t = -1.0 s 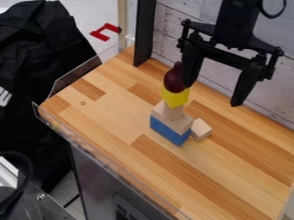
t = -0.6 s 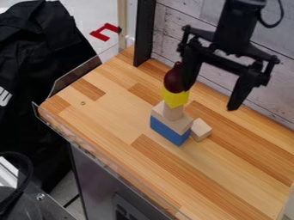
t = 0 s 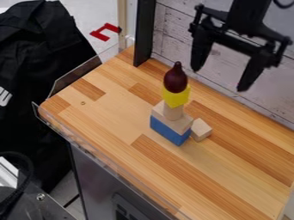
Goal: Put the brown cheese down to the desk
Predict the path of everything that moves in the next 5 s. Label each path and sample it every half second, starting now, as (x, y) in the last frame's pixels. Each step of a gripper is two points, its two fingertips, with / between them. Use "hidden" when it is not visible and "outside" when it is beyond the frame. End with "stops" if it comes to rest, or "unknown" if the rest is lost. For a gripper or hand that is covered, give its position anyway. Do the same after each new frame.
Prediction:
brown pear-shaped toy cheese: (175, 79) (175, 79) (175, 79) (175, 79) (175, 79) (175, 79) (175, 79) (176, 79) (176, 81) (179, 77) (197, 58)
black robot gripper: (195, 70)/(241, 90) (178, 56)/(222, 73) (160, 42)/(203, 56) (152, 46)/(194, 59) (151, 62)/(192, 74) (152, 72)/(192, 84) (153, 78)/(192, 90) (153, 84)/(191, 95) (158, 88)/(185, 96) (160, 85)/(188, 93) (177, 66)/(207, 76)

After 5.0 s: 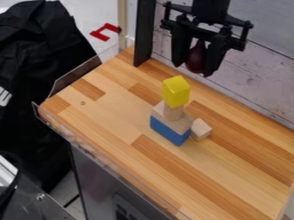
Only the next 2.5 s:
brown pear-shaped toy cheese: (197, 58) (223, 81) (229, 114) (235, 147) (229, 159) (230, 166)
black robot gripper: (177, 66)/(207, 76) (201, 86)/(232, 100) (208, 118)/(237, 133) (214, 151)/(243, 167) (210, 163)/(237, 178) (212, 168)/(237, 184)

